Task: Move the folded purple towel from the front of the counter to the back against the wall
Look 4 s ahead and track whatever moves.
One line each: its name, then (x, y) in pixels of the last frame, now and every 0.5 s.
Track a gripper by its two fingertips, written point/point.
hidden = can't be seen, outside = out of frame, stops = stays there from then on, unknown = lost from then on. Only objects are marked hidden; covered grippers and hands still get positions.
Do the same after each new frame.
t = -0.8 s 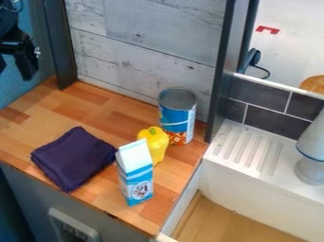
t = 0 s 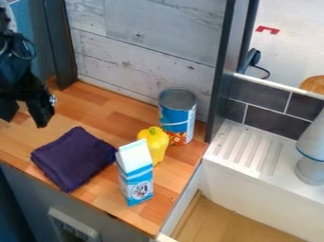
folded purple towel: (74, 158) (74, 158) (74, 158) (75, 156) (78, 147) (84, 129) (91, 113) (95, 106) (96, 107)
black robot gripper: (8, 121)/(42, 127) (27, 154)/(57, 160) (34, 163)/(63, 172) (45, 167)/(76, 174) (54, 159)/(83, 167) (63, 141)/(91, 147) (73, 123)/(99, 126) (78, 116)/(103, 119) (69, 108)/(97, 109)

